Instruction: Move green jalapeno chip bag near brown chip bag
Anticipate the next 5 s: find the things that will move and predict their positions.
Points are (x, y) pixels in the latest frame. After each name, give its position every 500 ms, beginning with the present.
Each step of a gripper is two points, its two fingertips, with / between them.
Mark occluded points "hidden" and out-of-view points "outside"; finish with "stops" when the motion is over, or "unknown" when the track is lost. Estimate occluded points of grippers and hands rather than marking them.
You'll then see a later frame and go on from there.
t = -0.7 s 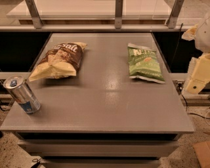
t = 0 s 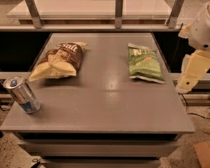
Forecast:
green jalapeno chip bag: (145, 64) (145, 64) (145, 64) (145, 64) (145, 64) (145, 64) (145, 65) (145, 66) (146, 66) (146, 63) (145, 56)
robot gripper: (180, 91)/(180, 35) (159, 85)/(163, 38) (144, 82)/(150, 40) (137, 80)/(142, 43) (135, 78)/(140, 45) (138, 78)/(143, 47) (140, 79)/(144, 49) (141, 79)/(144, 57) (142, 77)/(144, 64) (143, 72)/(144, 66) (143, 65)/(144, 59)

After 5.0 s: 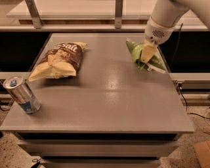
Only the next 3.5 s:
green jalapeno chip bag: (145, 56) (134, 50) (122, 44) (110, 41) (97, 43) (84, 45) (80, 48) (80, 50)
robot gripper: (143, 65)/(144, 59) (133, 59)/(134, 53) (123, 53)/(124, 47) (112, 50)/(113, 44) (99, 52)/(99, 46) (86, 54)/(86, 47) (81, 56)/(81, 50) (80, 57)/(81, 51)

